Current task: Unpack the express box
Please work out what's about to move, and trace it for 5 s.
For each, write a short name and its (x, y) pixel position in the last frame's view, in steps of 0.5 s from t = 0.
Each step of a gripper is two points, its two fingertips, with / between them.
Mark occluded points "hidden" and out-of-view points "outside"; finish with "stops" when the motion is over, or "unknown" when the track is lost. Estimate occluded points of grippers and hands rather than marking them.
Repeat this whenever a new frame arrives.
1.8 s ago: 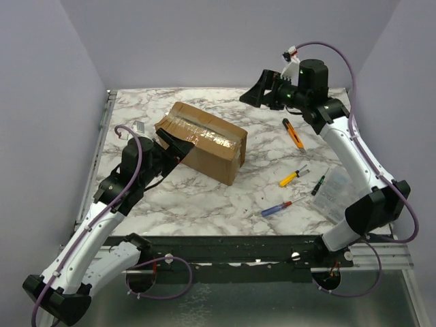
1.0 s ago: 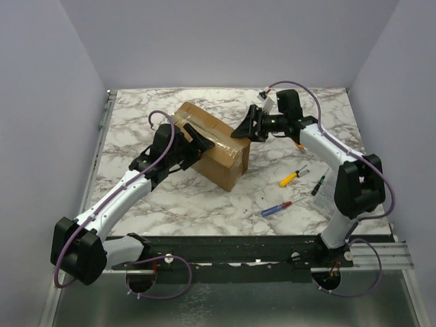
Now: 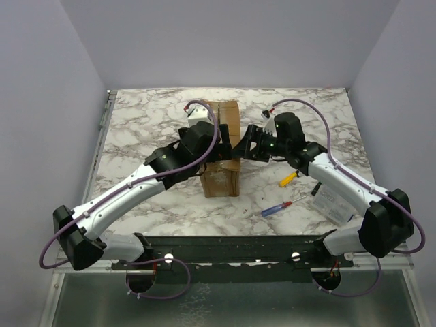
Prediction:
brown cardboard box: (221, 149) (221, 149) (220, 149) (219, 149) (219, 150) (218, 154) (221, 155) (224, 158) (221, 157) (214, 152) (216, 150)
robot's left gripper: (203, 146)/(229, 145) (198, 145)/(224, 146) (202, 146)/(217, 147) (200, 140)/(200, 140) (200, 141)/(200, 141) (201, 140)/(201, 140) (202, 140)/(202, 140) (199, 141)/(199, 141) (194, 139)/(194, 139) (187, 133)/(187, 133) (202, 136)/(202, 136)
robot's right gripper: (230, 154)/(244, 157) (231, 154)/(244, 158) (232, 154)/(245, 159) (234, 153)/(247, 158) (237, 150)/(256, 153) (225, 134)/(250, 137) (225, 140)/(251, 141) (236, 142)/(260, 143) (241, 144)/(259, 147) (243, 149)/(259, 153) (241, 163)/(246, 165)

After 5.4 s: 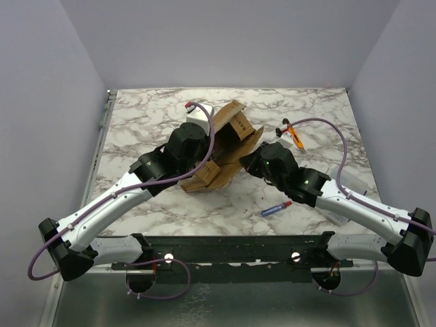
brown cardboard box: (217, 149) (215, 151) (211, 151) (215, 153) (215, 155) (213, 155) (196, 160) (198, 160) (203, 161) (208, 162) (211, 163)
robot's left gripper: (206, 140)/(207, 140) (203, 140)/(225, 149) (197, 136)/(216, 146) (199, 136)/(218, 147) (201, 136)/(208, 140) (207, 137)/(208, 138) (213, 157)/(214, 158) (213, 155)/(214, 155) stops
robot's right gripper: (242, 159)/(242, 160) (238, 159)/(239, 159) (239, 159)/(239, 159) (242, 159)/(242, 159) (243, 161)/(243, 161) (238, 167)/(239, 167) (235, 172)/(259, 172) (232, 156)/(255, 145) (224, 145)/(247, 136) (250, 136)/(266, 131) (255, 137)/(275, 129)

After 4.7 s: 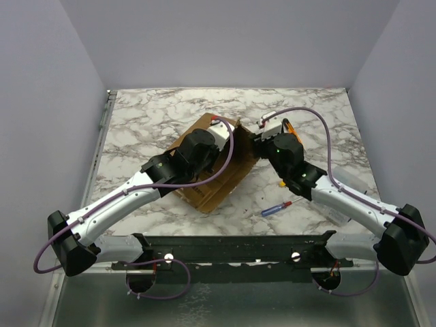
brown cardboard box: (211, 162) (212, 163) (213, 162) (214, 162) (216, 160) (218, 154) (214, 154) (213, 154) (212, 155) (208, 153) (195, 143)
robot's left gripper: (213, 151)/(214, 152) (212, 153)/(214, 154) (218, 148)/(219, 149) (222, 149)/(223, 150) (223, 148)/(224, 149) (221, 138)/(223, 139) (215, 141)/(216, 142) (212, 142)/(214, 143) (211, 142)/(212, 142) (211, 146)/(213, 146) (228, 157)/(229, 158)
robot's right gripper: (253, 138)/(268, 131) (251, 140)/(274, 134) (248, 160)/(269, 152) (216, 186)/(227, 172) (207, 196)/(212, 183) (203, 203)/(211, 191) (192, 213)/(210, 196) (210, 195)/(233, 184) (230, 175)/(251, 178) (227, 180)/(228, 181) (208, 174)/(209, 174)

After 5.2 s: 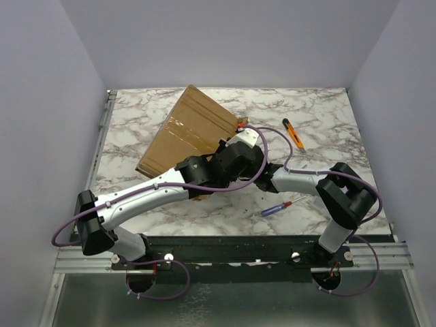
brown cardboard box: (193, 141) (197, 150) (209, 159) (215, 159) (217, 159) (218, 160) (220, 156) (230, 137) (224, 125) (203, 116) (199, 113)
small clear plastic bag: hidden hidden (216, 179) (221, 180) (222, 181) (223, 181) (238, 174) (280, 151) (307, 142) (292, 150) (283, 156)
robot's left gripper: (226, 156)/(227, 156) (214, 150)/(215, 151) (221, 156)/(222, 157) (227, 155)/(228, 155) (229, 155)/(230, 155) (229, 157)/(230, 157) (229, 155)/(231, 156) (231, 135)/(232, 135) (207, 108)/(208, 108) (182, 101)/(183, 101) (165, 102)/(182, 92)
robot's right gripper: (208, 172)/(209, 173) (221, 176)/(222, 177) (236, 169)/(249, 172) (224, 172)/(229, 173) (221, 173)/(233, 177) (223, 176)/(230, 178) (236, 167)/(236, 167) (284, 138)/(284, 138) (309, 139)/(309, 139) (294, 147)/(295, 147) (285, 151)/(285, 151)

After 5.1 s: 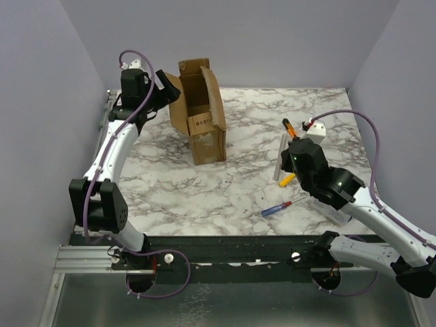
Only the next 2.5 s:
small clear plastic bag: (282, 157) (263, 180) (238, 194) (219, 205) stops
robot's left gripper: (160, 100)/(178, 91) (161, 136)/(181, 133) (171, 145)/(191, 146) (172, 145)/(192, 146) (166, 106)/(187, 113) (153, 74)/(177, 100)
robot's right gripper: (284, 152)/(285, 153) (265, 170)/(266, 170) (241, 172)/(242, 172) (217, 193)/(231, 193) (249, 134)/(273, 129) (332, 115)/(357, 100)

